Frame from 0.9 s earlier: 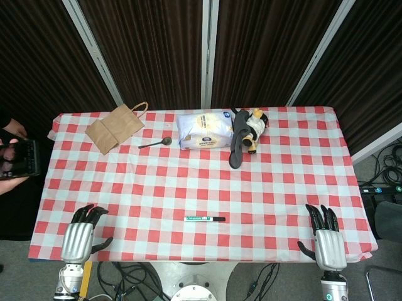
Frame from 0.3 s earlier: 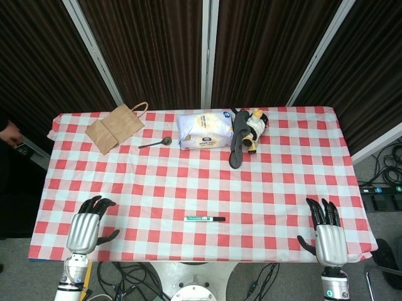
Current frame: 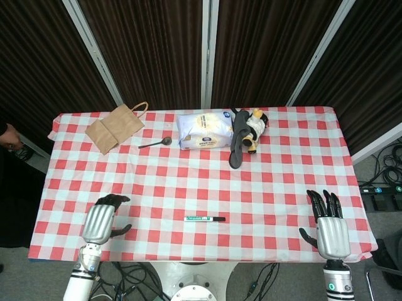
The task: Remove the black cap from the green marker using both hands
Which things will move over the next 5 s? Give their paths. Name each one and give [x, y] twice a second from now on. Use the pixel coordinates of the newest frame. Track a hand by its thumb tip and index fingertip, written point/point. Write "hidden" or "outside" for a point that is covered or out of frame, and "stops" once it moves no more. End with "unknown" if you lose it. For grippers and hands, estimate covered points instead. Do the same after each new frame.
green and white marker: [200, 219] [200, 219] [200, 219] [200, 219] [200, 219] [201, 218] [209, 209] [209, 194] [212, 191] stops
black marker cap: [219, 219] [219, 219] [219, 219] [219, 219] [219, 219] [220, 216] [228, 206] [230, 193] [232, 190] stops
left robot hand: [131, 225]/[129, 199] [182, 224]/[183, 205] [203, 226]/[206, 211] [201, 224]/[204, 212] [199, 223]/[201, 214] [199, 222]/[200, 214] [206, 214]/[207, 205] [206, 198]/[207, 191] [208, 195]/[209, 188] stops
right robot hand: [300, 229]/[308, 191] [299, 229]/[306, 191] [299, 230]/[307, 192] [298, 231]/[306, 193] [298, 231]/[305, 193] [298, 231]/[305, 193] [296, 228]/[301, 190] [273, 210]/[269, 183] [247, 198]/[242, 181] [232, 194]/[228, 186] [229, 193]/[228, 188]

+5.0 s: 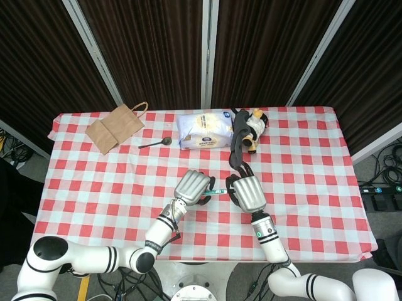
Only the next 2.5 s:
green and white marker: [214, 192] [212, 192] [203, 192] [182, 193] [178, 193] [177, 193]
black marker cap: [234, 191] [233, 190] hidden hidden [249, 191] [248, 190]
left robot hand: [210, 196]/[210, 189] [209, 197]/[209, 189] [199, 197]/[199, 189] [178, 198]/[178, 191] [174, 197]/[176, 179] [134, 196]/[133, 174]
right robot hand: [229, 193]/[228, 188] [228, 192]/[228, 187] [238, 192]/[237, 188] [255, 196]/[255, 191] [258, 201]/[254, 183] [292, 214]/[291, 188]

